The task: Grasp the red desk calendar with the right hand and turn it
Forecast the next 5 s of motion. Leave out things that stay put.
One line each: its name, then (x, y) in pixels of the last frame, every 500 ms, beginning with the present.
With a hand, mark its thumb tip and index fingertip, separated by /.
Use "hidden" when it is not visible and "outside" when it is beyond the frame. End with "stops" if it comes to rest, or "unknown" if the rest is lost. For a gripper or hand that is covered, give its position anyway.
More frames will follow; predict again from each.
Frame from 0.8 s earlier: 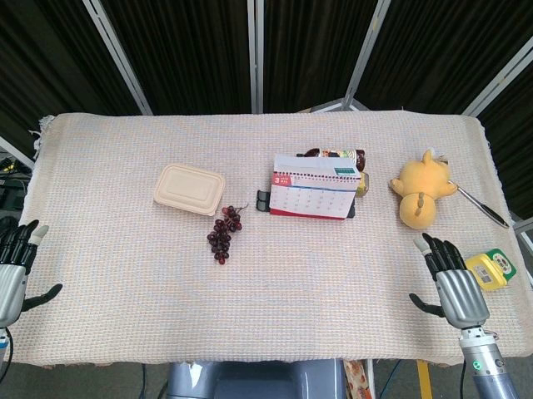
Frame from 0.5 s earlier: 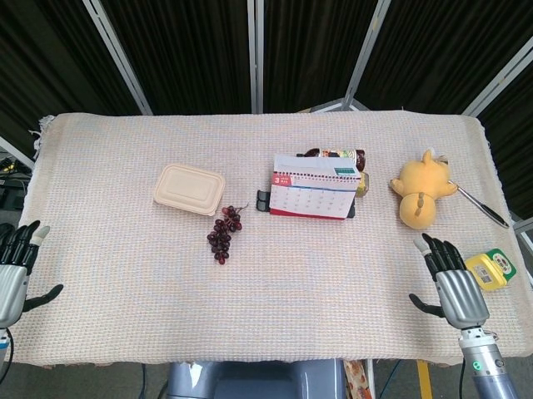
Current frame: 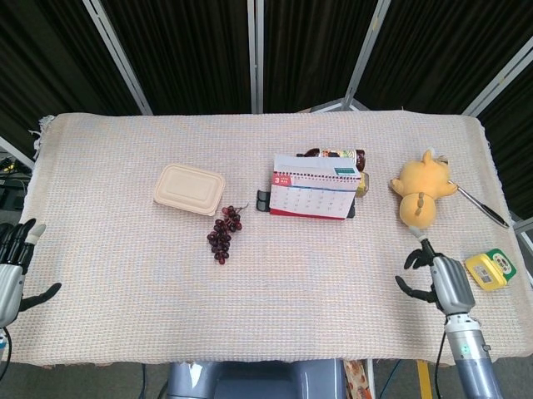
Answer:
red desk calendar: (314, 188) (314, 188) (314, 188) (314, 188) (311, 186) (304, 185) stops
left robot hand: (60, 284)/(43, 226) (63, 283)/(47, 224) (64, 282)/(49, 224) (65, 282)/(51, 223) (67, 282)/(52, 224) (66, 282)/(50, 223) (65, 282)/(49, 222) (67, 282)/(53, 223) stops
right robot hand: (396, 278)/(411, 228) (356, 265)/(362, 231) (343, 255)/(350, 224) (332, 245)/(341, 217) (324, 238)/(335, 212) (310, 227)/(317, 200) (308, 210)/(305, 189) (323, 187)/(326, 154) (316, 196)/(327, 145) (314, 190)/(324, 134) (322, 194)/(328, 135)

